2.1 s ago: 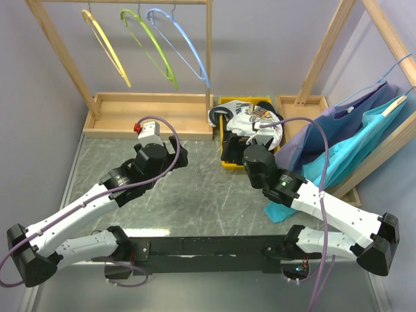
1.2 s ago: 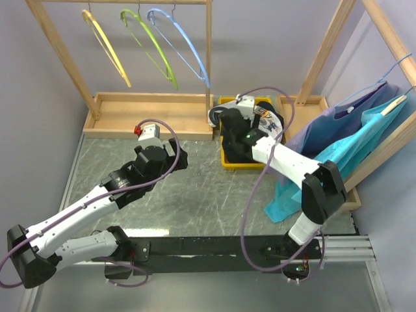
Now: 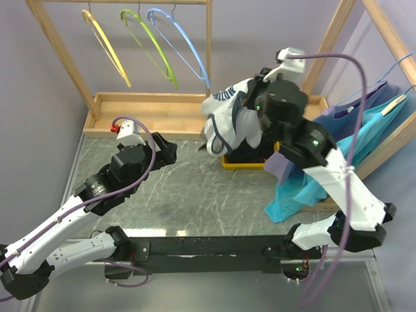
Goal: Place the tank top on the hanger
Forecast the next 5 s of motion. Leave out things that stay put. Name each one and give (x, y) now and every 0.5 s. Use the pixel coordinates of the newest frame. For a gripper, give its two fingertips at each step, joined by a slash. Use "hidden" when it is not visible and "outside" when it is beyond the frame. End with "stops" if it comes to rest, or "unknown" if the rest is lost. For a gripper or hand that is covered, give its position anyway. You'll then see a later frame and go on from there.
white tank top with navy trim: (234, 117) (233, 159) (223, 178) (223, 178) (222, 178) (205, 155) (187, 134) (196, 178) (190, 183) stops
dark navy garment: (251, 136) hidden (255, 129) (255, 129) (255, 129) (254, 131) stops
robot's left gripper: (153, 151)/(175, 145) (158, 151)/(179, 148) (164, 195)/(174, 193) (173, 204)/(180, 202) (171, 195)/(171, 195) (143, 139)/(143, 139) (113, 77)/(113, 77) (164, 165)/(168, 164) (122, 116)/(141, 103) (86, 44)/(109, 28) (91, 47)/(111, 38)
robot's right gripper: (251, 81)/(251, 81) (227, 79)/(227, 79) (226, 158)/(243, 156) (217, 179)/(229, 177) (220, 181)/(221, 181) (219, 125)/(219, 125) (243, 61)/(243, 61) (232, 165)/(232, 165) (219, 165)/(233, 165) stops

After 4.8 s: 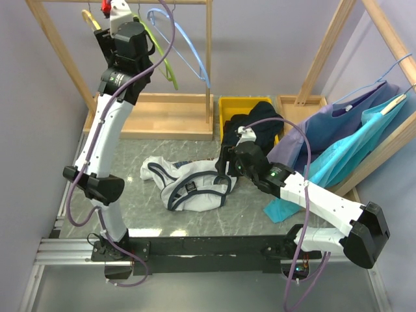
yellow hanger: (105, 45) hidden (101, 47) (96, 46) (90, 53) (110, 104) (145, 158) (170, 184) (169, 188) (175, 187) (183, 181)
robot's left gripper: (106, 46)/(126, 39) (89, 52)/(106, 44) (101, 50)/(103, 49) (100, 46)/(102, 45) (92, 53)/(94, 52) (109, 111)/(111, 110) (138, 167)/(140, 167) (156, 196)/(157, 197) (159, 195)/(160, 197) (166, 193)/(167, 194) (170, 189)/(171, 190)
robot's right gripper: (217, 165)/(233, 163) (217, 165)/(233, 163) (217, 166)/(233, 163) (217, 167)/(233, 164) (216, 167)/(232, 164) (218, 165)/(235, 162) (228, 186)/(238, 185) (223, 190)/(231, 190) (225, 186)/(231, 186) (228, 183)/(228, 183) (222, 166)/(222, 166)

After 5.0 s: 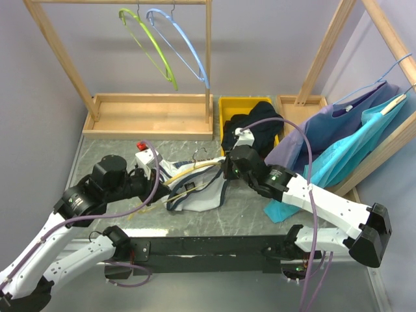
yellow hanger: (183, 181) (189, 172) (209, 161) (211, 161) (213, 161) (214, 161) (219, 163) (220, 164) (221, 165) (222, 163) (225, 163)
robot's left gripper: (170, 189)/(171, 190) (175, 181)/(176, 183) (193, 175)/(194, 176) (198, 175)/(199, 176) (200, 173)/(201, 174) (202, 172)/(203, 173) (188, 158)/(201, 161) (165, 180)/(175, 178) (180, 196)/(189, 195) (187, 194)/(187, 194) (170, 174)/(170, 174)
robot's right gripper: (222, 166)/(222, 166) (220, 151)/(220, 151) (218, 145)/(218, 145) (223, 149)/(235, 145) (209, 145)/(220, 140) (212, 144)/(219, 141) (221, 144)/(221, 144) (224, 147)/(224, 147) (225, 146)/(225, 146) (227, 146)/(227, 146) (233, 144)/(233, 144)

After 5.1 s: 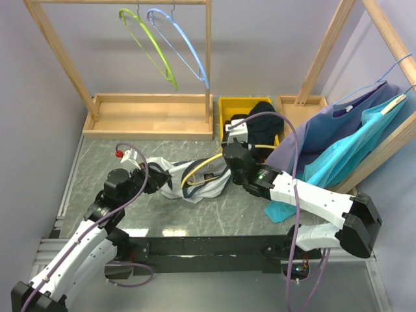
white tank top with navy trim: (190, 178) (192, 178) (188, 169) (184, 163) (186, 166) (186, 171) (187, 172) (188, 172) (187, 170) stops
yellow hanger: (226, 163) (229, 160) (215, 144) (197, 144) (205, 143) (201, 148) (199, 148) (197, 150) (188, 153) (186, 153) (184, 153)
robot's left gripper: (170, 176)/(170, 176) (169, 177)/(169, 177) (178, 145)/(178, 145) (164, 118)/(164, 118) (155, 130)/(167, 128) (154, 134)/(168, 142) (167, 162)/(177, 169) (174, 171)/(175, 172) (163, 175)/(165, 175) stops
robot's right gripper: (234, 143)/(234, 143) (240, 139)/(240, 139) (225, 124)/(225, 124) (207, 123)/(207, 123) (216, 121)/(216, 121) (209, 123)/(209, 123) (205, 126)/(205, 126) (198, 130)/(204, 128) (202, 137)/(213, 132) (204, 138)/(214, 133) (201, 140)/(212, 134)

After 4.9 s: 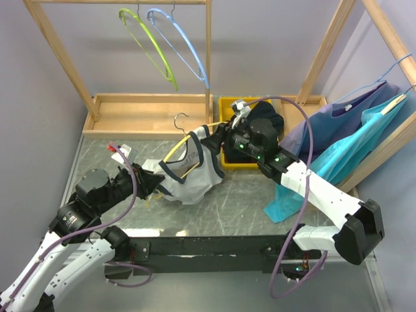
white tank top with navy trim: (187, 168) (187, 166) (186, 165) (180, 164) (165, 164) (132, 147) (123, 155) (121, 154) (120, 133) (111, 114) (103, 112)
yellow hanger: (185, 153) (183, 153) (177, 152) (163, 153) (139, 150) (106, 101) (118, 105) (101, 108) (103, 81) (86, 50) (70, 46)
robot's left gripper: (162, 175)/(164, 176) (161, 175)/(163, 176) (154, 173)/(156, 174) (142, 174)/(144, 175) (122, 169)/(124, 169) (94, 106)/(98, 106) (102, 101)/(106, 101) (94, 102)/(96, 101) (90, 80)/(92, 79) (71, 54)/(74, 54) (54, 48)/(57, 47)
robot's right gripper: (202, 140)/(212, 134) (214, 132)/(214, 132) (216, 128)/(223, 127) (218, 128)/(229, 125) (221, 130)/(232, 128) (222, 127)/(234, 125) (219, 131)/(231, 129) (213, 141)/(225, 138) (210, 144)/(222, 140) (200, 146)/(211, 142) (196, 147)/(208, 142)

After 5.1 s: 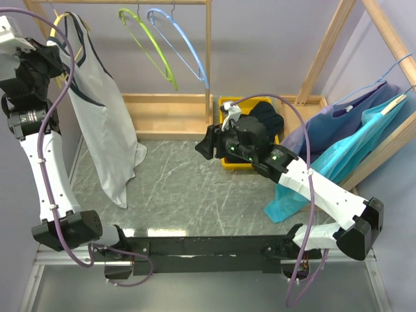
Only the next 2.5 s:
robot's left gripper: (52, 48)/(55, 47) (52, 47)/(55, 46) (47, 59)/(59, 54) (30, 56)/(54, 44) (95, 53)/(119, 48) (190, 166)/(210, 170)
robot's right gripper: (196, 147)/(207, 142) (194, 149)/(205, 145) (194, 152)/(205, 147) (193, 152)/(207, 147) (205, 152)/(223, 147) (224, 155)/(244, 153)

